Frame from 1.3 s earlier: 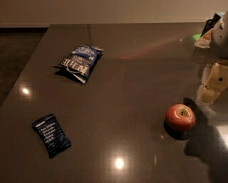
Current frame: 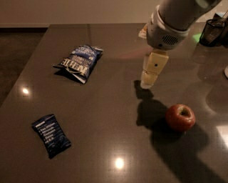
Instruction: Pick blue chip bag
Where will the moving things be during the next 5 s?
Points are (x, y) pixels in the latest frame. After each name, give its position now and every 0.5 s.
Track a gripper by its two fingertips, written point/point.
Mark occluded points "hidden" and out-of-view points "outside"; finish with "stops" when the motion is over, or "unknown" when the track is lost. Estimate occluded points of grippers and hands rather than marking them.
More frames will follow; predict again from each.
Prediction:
blue chip bag: (80, 63) (80, 63) (80, 63) (80, 63) (80, 63) (80, 63) (80, 63) (80, 63) (80, 62) (80, 60) (81, 58)
robot gripper: (145, 87)/(144, 78) (126, 80)/(124, 71) (112, 76)/(110, 67) (102, 72)/(99, 64) (94, 72)/(90, 64) (89, 75)/(83, 66) (86, 78)/(79, 69) (85, 77)/(77, 68) (84, 74)/(77, 67) (83, 71)/(78, 65) (83, 68)/(79, 63)

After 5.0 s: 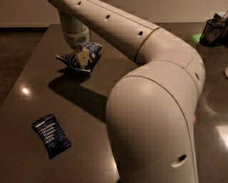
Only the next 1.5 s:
blue chip bag: (81, 58) (78, 49) (75, 41) (73, 35)
robot gripper: (83, 68)/(79, 63) (81, 59)/(77, 54) (79, 50)/(75, 45) (78, 44)/(74, 39)

